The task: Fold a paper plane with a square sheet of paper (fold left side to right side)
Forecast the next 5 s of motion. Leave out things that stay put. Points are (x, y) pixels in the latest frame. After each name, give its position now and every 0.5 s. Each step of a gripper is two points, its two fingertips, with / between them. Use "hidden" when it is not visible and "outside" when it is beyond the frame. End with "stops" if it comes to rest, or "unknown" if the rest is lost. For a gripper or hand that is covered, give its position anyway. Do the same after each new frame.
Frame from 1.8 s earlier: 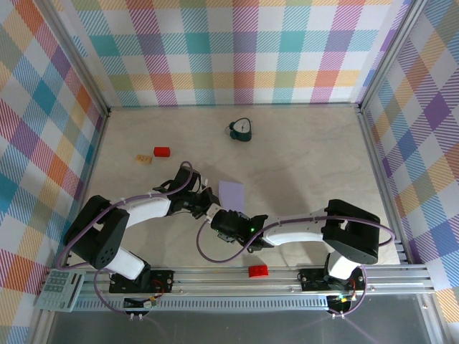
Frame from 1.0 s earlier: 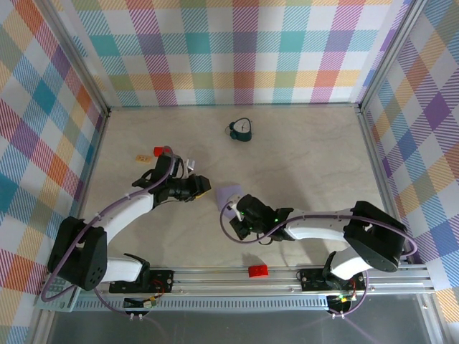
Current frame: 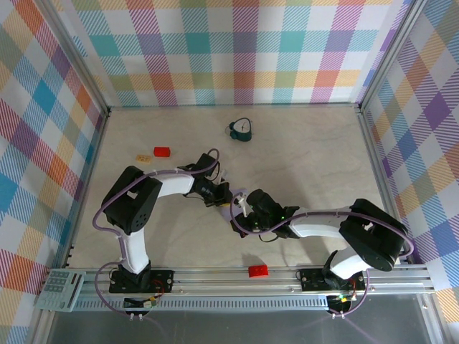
robot's left gripper: (232, 204)/(232, 204) (232, 204)/(232, 203) (232, 204)/(232, 204) (232, 203)/(233, 203) (233, 203)/(233, 203) (233, 203)/(233, 203) (228, 192)/(230, 192) (223, 209)/(226, 209) (232, 215)/(233, 215) stops
robot's right gripper: (232, 223)/(232, 223) (238, 223)/(238, 223) (242, 219)/(243, 219) (244, 218)/(244, 218) (244, 217)/(245, 217) (244, 218)/(244, 218) stops

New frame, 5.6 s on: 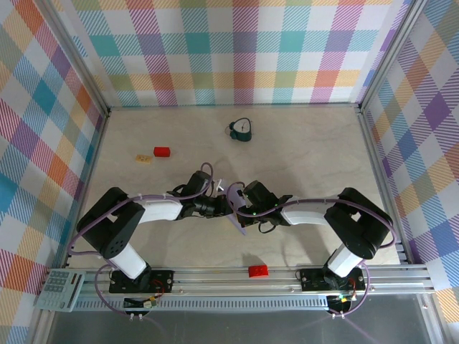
robot's right gripper: (240, 217)/(240, 217) (240, 217)/(240, 217) (240, 217)/(241, 217) (244, 213)/(250, 211) (242, 220)/(243, 220) (239, 229)/(239, 229) (240, 232)/(241, 232) (241, 236)/(241, 236) (243, 226)/(244, 226) (242, 229)/(242, 229) (241, 230)/(242, 230)

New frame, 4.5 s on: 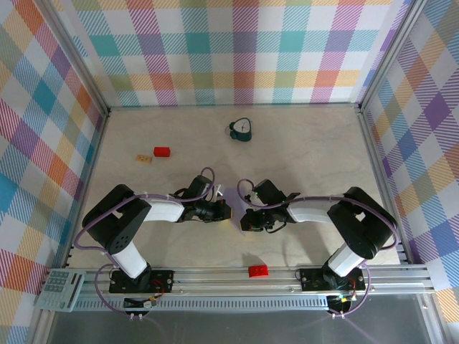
robot's left gripper: (231, 215)/(232, 215) (230, 213)/(231, 213) (233, 220)/(235, 220) (235, 220)/(236, 220) (233, 221)/(234, 221) (231, 219)/(232, 218) (219, 206)/(220, 206) (212, 198)/(213, 198) (228, 206)/(229, 206) (229, 213)/(229, 213) (229, 213)/(229, 213)

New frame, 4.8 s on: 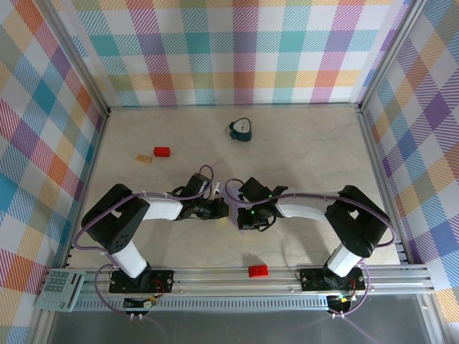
robot's left gripper: (229, 213)/(229, 213) (229, 213)/(229, 213) (229, 212)/(229, 212) (229, 213)/(230, 213) (229, 213)/(230, 213) (224, 198)/(228, 198) (208, 191)/(216, 191) (207, 191)/(214, 189) (221, 189)/(226, 187) (225, 189)/(225, 189) (224, 190)/(224, 190)
robot's right gripper: (242, 227)/(242, 227) (232, 220)/(232, 220) (232, 222)/(232, 222) (237, 228)/(237, 228) (246, 233)/(246, 233) (246, 217)/(255, 216) (240, 212)/(243, 211) (245, 204)/(245, 204) (246, 205)/(247, 205) (252, 206)/(257, 205) (237, 223)/(247, 218)

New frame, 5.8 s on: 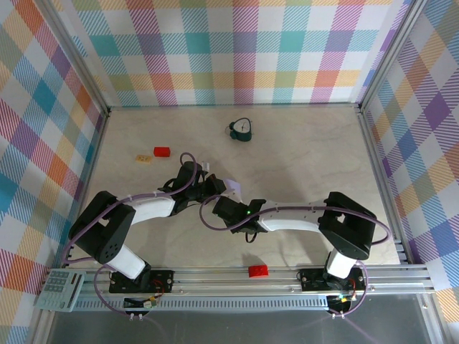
robot's left gripper: (226, 187)/(226, 187) (224, 189)/(226, 188) (194, 174)/(200, 170) (206, 193)/(212, 190) (218, 205)/(224, 203) (223, 206)/(230, 204) stops
robot's right gripper: (233, 220)/(242, 214) (238, 217)/(238, 217) (241, 217)/(241, 217) (238, 218)/(238, 218) (236, 220)/(236, 220) (235, 220)/(235, 220) (234, 220)/(235, 220) (235, 212)/(240, 212) stops

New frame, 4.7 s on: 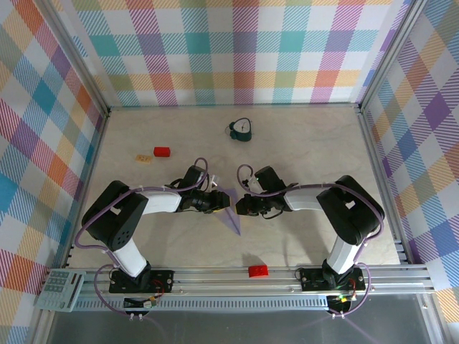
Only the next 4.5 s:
robot's right gripper: (236, 212)/(237, 212) (236, 214)/(237, 214) (236, 214)/(237, 214) (236, 214)/(236, 214) (236, 214)/(236, 214) (234, 213)/(236, 213) (237, 210)/(237, 210) (232, 226)/(232, 226) (235, 232)/(235, 232) (235, 233)/(235, 233)

